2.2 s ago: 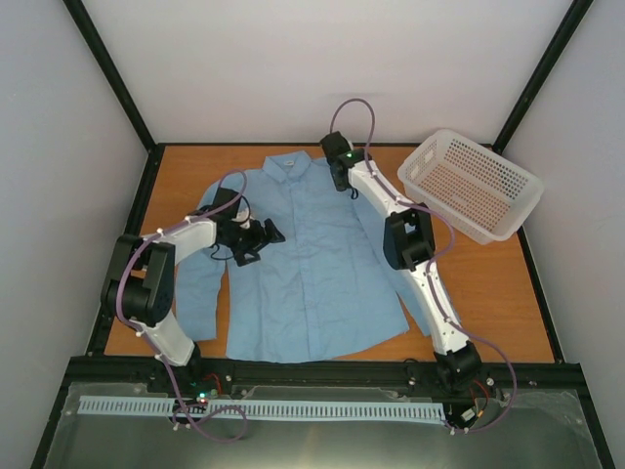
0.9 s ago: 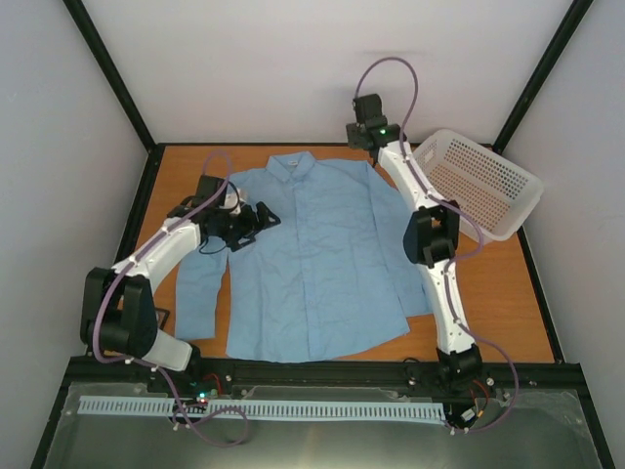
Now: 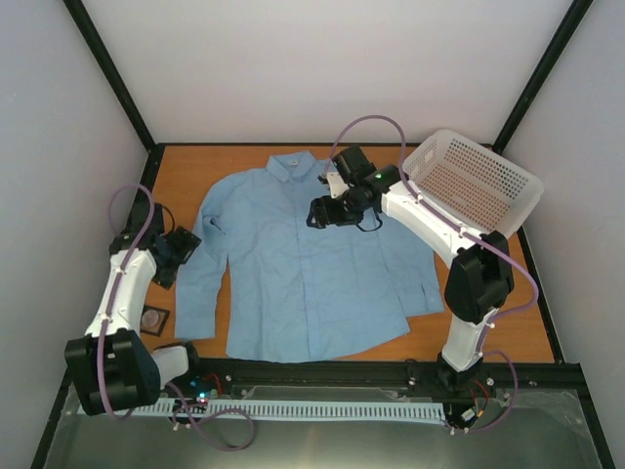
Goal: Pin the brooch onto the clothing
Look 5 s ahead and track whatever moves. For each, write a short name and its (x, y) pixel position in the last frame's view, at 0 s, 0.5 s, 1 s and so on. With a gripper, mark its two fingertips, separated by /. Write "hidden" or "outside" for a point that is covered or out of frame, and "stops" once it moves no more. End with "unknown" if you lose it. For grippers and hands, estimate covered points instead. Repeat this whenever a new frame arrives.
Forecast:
robot's left gripper: (172, 277)/(193, 245) (162, 319)/(162, 282) (146, 334)/(146, 298) (139, 322)/(145, 292) (145, 330)/(149, 299) (145, 332)/(148, 303) (145, 330)/(148, 306) (145, 327)/(147, 309) stops
robot's right gripper: (308, 224)/(331, 221) (307, 232)/(330, 229) (308, 237)/(331, 234) stops

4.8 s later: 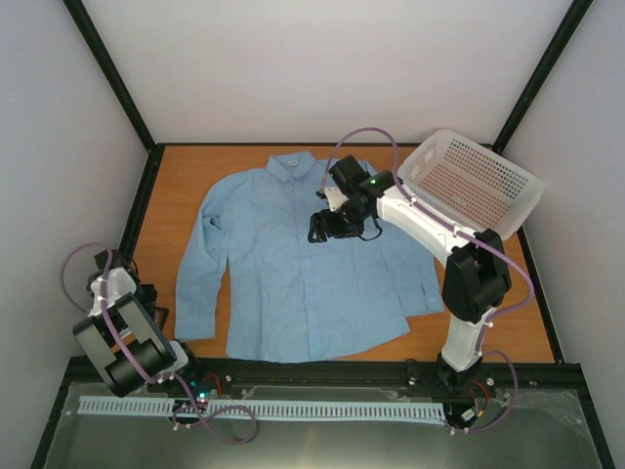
round brooch: hidden hidden (161, 299) (176, 261) (231, 237) (270, 237) (280, 239) (284, 240) (290, 241) (326, 231) (333, 202)
robot's left gripper: (146, 326)/(148, 311) (147, 326)/(148, 311) (153, 314)/(154, 299) (175, 270)/(176, 255) (230, 243)/(234, 229) (269, 244)/(274, 231) (281, 246)/(286, 233) (284, 247)/(290, 234) (280, 243)/(292, 222) (275, 213)/(293, 192) (292, 214)/(297, 193)
robot's right gripper: (310, 240)/(333, 236) (310, 240)/(333, 236) (310, 240)/(333, 236) (309, 237)/(332, 234) (304, 238)/(324, 238) (290, 242)/(307, 247) (283, 242)/(295, 245) (284, 244)/(289, 245) (291, 243)/(291, 243) (332, 239)/(332, 238) (343, 201)/(343, 200)

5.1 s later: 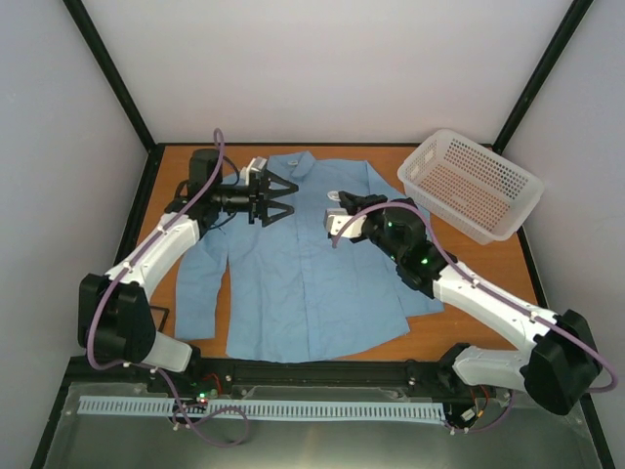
round brooch: (334, 195) (319, 196) (314, 198) (313, 197) (314, 197) (314, 191) (297, 164) (292, 160) stops
robot's left gripper: (295, 211)/(299, 190) (303, 205)/(305, 190) (311, 200)/(312, 191) (312, 194)/(313, 191) (313, 194)/(313, 194) (309, 185)/(309, 185) (289, 158)/(289, 158) stops
robot's right gripper: (340, 194)/(341, 194) (326, 193)/(326, 192) (320, 195)/(320, 195) (320, 196)/(320, 193) (319, 196)/(320, 194) (325, 213)/(338, 177) (330, 185)/(362, 172) (318, 151)/(325, 158) (299, 163)/(302, 166) (299, 171)/(302, 173) (299, 166)/(300, 166)

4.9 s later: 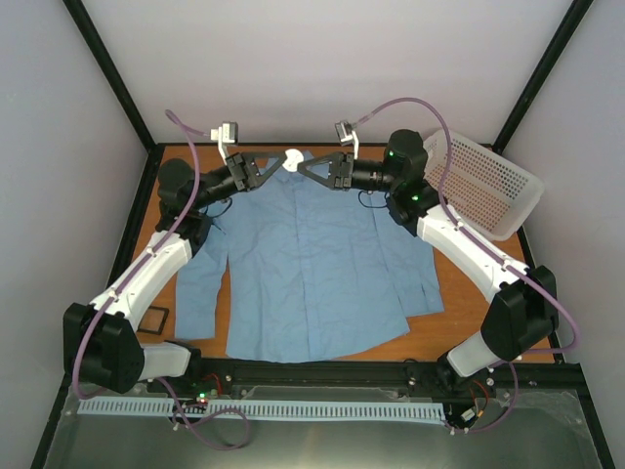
round brooch: (292, 160) (295, 158) (302, 184) (302, 189) (302, 191) (300, 185) (296, 175) (292, 167) stops
robot's left gripper: (286, 156)/(286, 156) (288, 158)/(289, 157) (290, 170)/(290, 171) (301, 182)/(300, 182) (304, 189)/(304, 189) (302, 189)/(302, 189) (299, 179)/(299, 179) (291, 165)/(291, 165) (291, 164)/(291, 164) (278, 168)/(283, 168) (284, 171)/(286, 171)
robot's right gripper: (299, 166)/(300, 167) (302, 163)/(302, 163) (310, 187)/(310, 186) (311, 194)/(311, 194) (310, 192)/(310, 192) (310, 192)/(310, 192) (309, 187)/(308, 187) (302, 168)/(302, 172) (297, 164)/(297, 165) stops

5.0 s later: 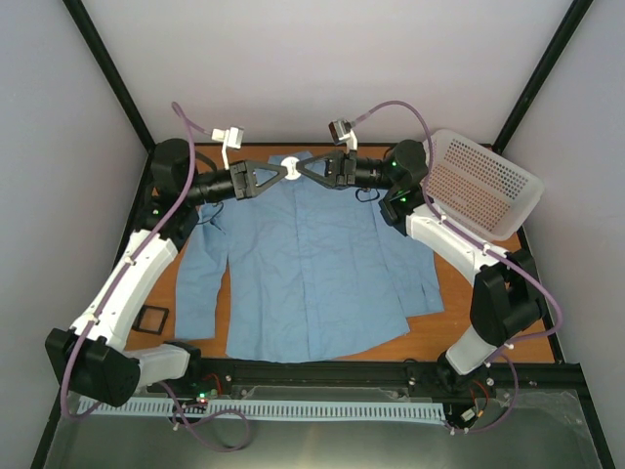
round brooch: (291, 168) (291, 169) (287, 161) (285, 160) (285, 160) (284, 159) (283, 158) (281, 159) (278, 164) (276, 172) (282, 177)
robot's left gripper: (284, 171)/(286, 171) (285, 170)/(285, 170) (283, 163)/(283, 163) (281, 163)/(281, 163) (281, 163)/(282, 163) (281, 162)/(281, 162) (280, 162)/(280, 162) (279, 163)/(279, 163) (274, 167)/(274, 167) (272, 175)/(272, 175) (277, 180)/(277, 180)
robot's right gripper: (297, 167)/(297, 167) (296, 168)/(296, 169) (291, 168)/(289, 171) (290, 164)/(288, 167) (288, 164)/(286, 166) (286, 164)/(285, 166) (283, 164)/(282, 167) (281, 164)/(280, 169) (281, 171)/(280, 179) (304, 166)/(306, 167) (294, 169)/(297, 169)

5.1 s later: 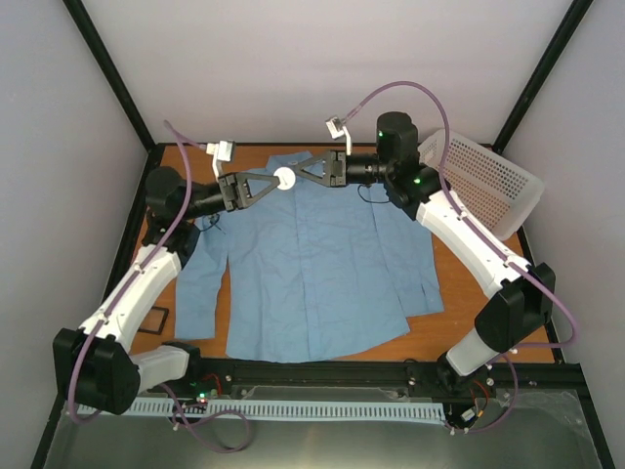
round brooch: (284, 178) (285, 177) (285, 175) (286, 173) (296, 166) (312, 158) hidden hidden hidden hidden hidden
robot's left gripper: (278, 180)/(278, 180) (279, 178)/(279, 178) (279, 176)/(279, 176) (280, 176)/(280, 176) (275, 174)/(278, 170) (233, 201)/(247, 184) (240, 220)/(254, 203) (242, 198)/(256, 189) (247, 199)/(265, 195) (260, 206)/(268, 204) (262, 210)/(266, 209)
robot's right gripper: (294, 169)/(297, 170) (302, 163)/(305, 163) (291, 175)/(292, 175) (290, 175)/(290, 175) (304, 162)/(304, 162) (312, 168)/(312, 167) (293, 196)/(293, 196) (277, 191)/(277, 191) (282, 185)/(282, 185) (282, 189)/(283, 189) (280, 193)/(281, 192)

